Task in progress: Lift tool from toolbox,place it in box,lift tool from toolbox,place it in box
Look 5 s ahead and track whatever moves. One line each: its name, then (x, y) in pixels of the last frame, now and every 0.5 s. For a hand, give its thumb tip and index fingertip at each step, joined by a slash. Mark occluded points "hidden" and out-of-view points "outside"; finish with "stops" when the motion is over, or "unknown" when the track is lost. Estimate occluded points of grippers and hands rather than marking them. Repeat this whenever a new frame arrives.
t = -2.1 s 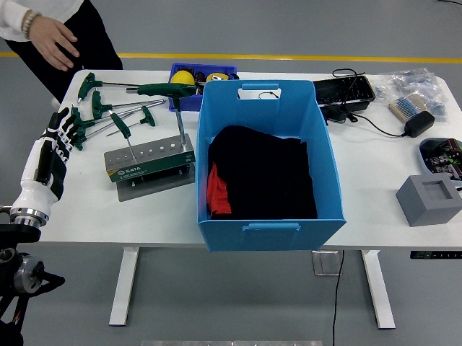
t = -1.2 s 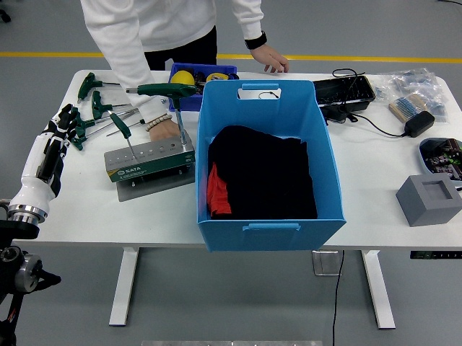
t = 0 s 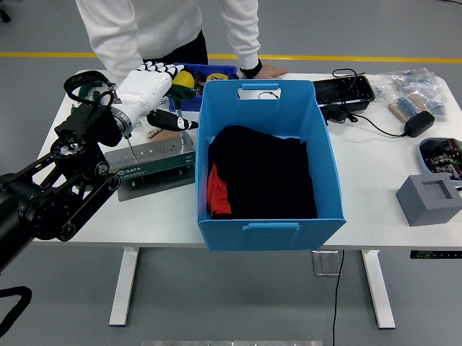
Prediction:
large green T-handle hex key: (172, 107) (172, 107) (172, 107) (172, 107) (172, 108) (173, 109) (174, 108) (176, 105) (181, 96) (187, 85) (196, 59)
white and black robot hand: (197, 125)/(184, 67) (188, 118)/(178, 74) (186, 119)/(168, 78) (187, 120)/(166, 81) (188, 119)/(163, 85) (189, 117)/(162, 86) (193, 111)/(163, 83) (197, 102)/(166, 77) (200, 94)/(175, 66) (202, 82)/(184, 49) (206, 57)/(192, 22)

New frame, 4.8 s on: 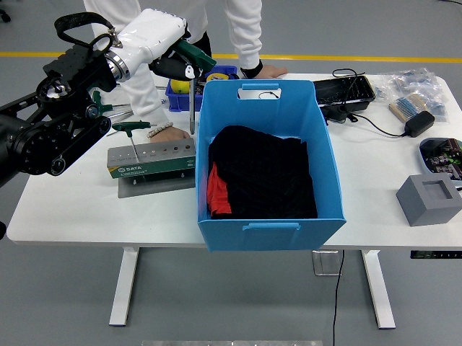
large green T-handle hex key: (190, 76) (208, 54) (239, 109) (257, 151) (256, 164) (254, 165) (249, 167) stops
white and black robot hand: (201, 74)/(187, 39) (218, 51)/(205, 17) (252, 104)/(242, 70) (269, 146)/(260, 115) (273, 155)/(267, 128) (290, 133)/(291, 101) (254, 126)/(256, 85) (184, 147)/(180, 115) (158, 164)/(151, 138) (145, 167)/(135, 143) (140, 166)/(128, 143)
human hand with bracelet on the left: (189, 137)/(180, 149) (186, 137)/(178, 149) (172, 139)/(164, 149) (163, 140)/(155, 149) outside outside outside (163, 141)/(154, 149) stops

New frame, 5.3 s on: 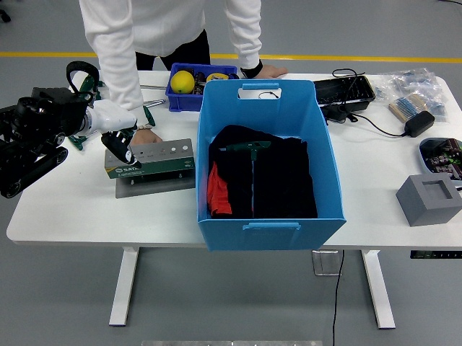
small green T-handle hex key: (126, 141) (126, 141) (129, 135) (137, 117) (148, 87) (200, 94) (229, 121) (250, 150) (245, 178) stops
white and black robot hand: (141, 167)/(126, 143) (142, 164)/(125, 140) (142, 157)/(129, 130) (152, 134)/(138, 109) (167, 100)/(143, 80) (220, 108)/(197, 83) (243, 131)/(228, 104) (255, 155)/(251, 127) (253, 138)/(248, 108) (216, 91)/(213, 67) (144, 69)/(151, 62)
human hand with bracelet on the left: (162, 141)/(153, 149) (163, 143)/(153, 151) (164, 143)/(154, 151) (164, 143)/(155, 151) (164, 143)/(154, 151) (164, 143)/(154, 151) (164, 143)/(154, 151) (163, 143)/(154, 151) (136, 121)/(122, 130) (128, 75)/(120, 84) (178, 54)/(189, 58)
human hand with black wristband on the right: (264, 79)/(282, 78) (264, 79)/(282, 78) (264, 79)/(282, 78) (264, 79)/(282, 78) (264, 79)/(282, 78) (264, 79)/(282, 78) (264, 79)/(282, 78) (264, 79)/(282, 78) (264, 79)/(282, 78) (230, 69)/(245, 70) (178, 54)/(189, 58)

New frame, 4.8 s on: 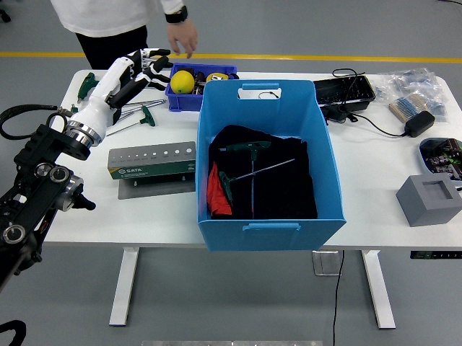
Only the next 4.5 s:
white and black robot hand: (167, 60)/(170, 52) (110, 83)/(123, 78) (90, 100)/(107, 104) (84, 106)/(101, 108) (76, 104)/(92, 104) (72, 105)/(88, 103) (73, 107)/(89, 107) (71, 107)/(86, 107) (69, 106)/(84, 105) (66, 105)/(82, 105)

